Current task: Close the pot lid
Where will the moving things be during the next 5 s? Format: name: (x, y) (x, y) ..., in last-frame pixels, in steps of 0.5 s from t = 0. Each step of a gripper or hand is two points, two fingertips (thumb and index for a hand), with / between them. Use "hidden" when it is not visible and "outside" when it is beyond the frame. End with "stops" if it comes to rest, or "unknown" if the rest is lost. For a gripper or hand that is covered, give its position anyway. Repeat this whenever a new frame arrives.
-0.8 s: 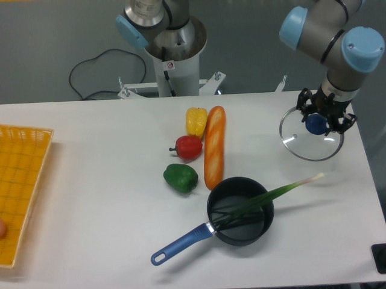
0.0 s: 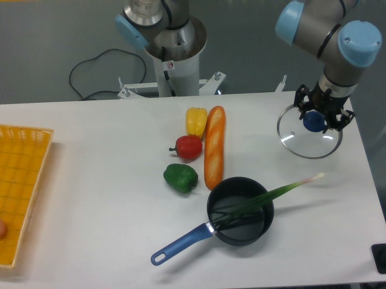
glass lid with blue knob: (309, 131) (297, 137) (285, 144) (274, 151) (265, 158) (258, 172) (253, 184) (249, 192) (246, 196) (244, 199) (243, 202)
gripper: (326, 129)/(312, 122) (315, 132)/(302, 124) (299, 141)/(286, 134) (284, 149)/(270, 142) (277, 155)/(264, 148) (270, 170)/(256, 162) (265, 182)/(251, 174) (261, 189)/(248, 182) (260, 192)/(246, 185) (254, 195)/(240, 189) (255, 198)/(241, 191)

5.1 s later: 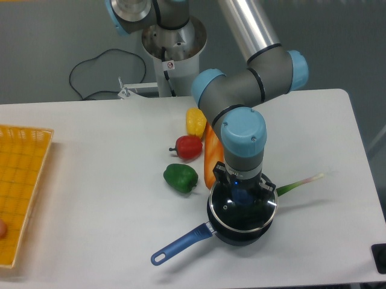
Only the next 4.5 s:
glass lid with blue knob: (243, 203) (245, 206) (245, 207) (244, 207) (244, 207) (244, 207) (244, 207) (244, 207) (244, 207) (230, 215)
dark pot with blue handle: (231, 216) (231, 216) (231, 216) (231, 216) (230, 216) (230, 216) (230, 216) (230, 216) (230, 216) (215, 223)
green onion: (266, 198) (266, 198) (266, 198) (265, 198) (264, 197) (264, 197) (264, 197) (264, 197) (264, 197) (256, 208)
human hand: outside outside outside outside outside outside outside outside (165, 272)/(156, 237) (149, 259)/(144, 243)
gripper: (256, 199)/(241, 193) (259, 202)/(245, 196) (257, 206)/(243, 200) (257, 206)/(242, 200) (255, 207)/(241, 201) (263, 211)/(234, 197) (264, 210)/(232, 195) (280, 187)/(247, 172) (308, 163)/(275, 147) (328, 142)/(299, 121)

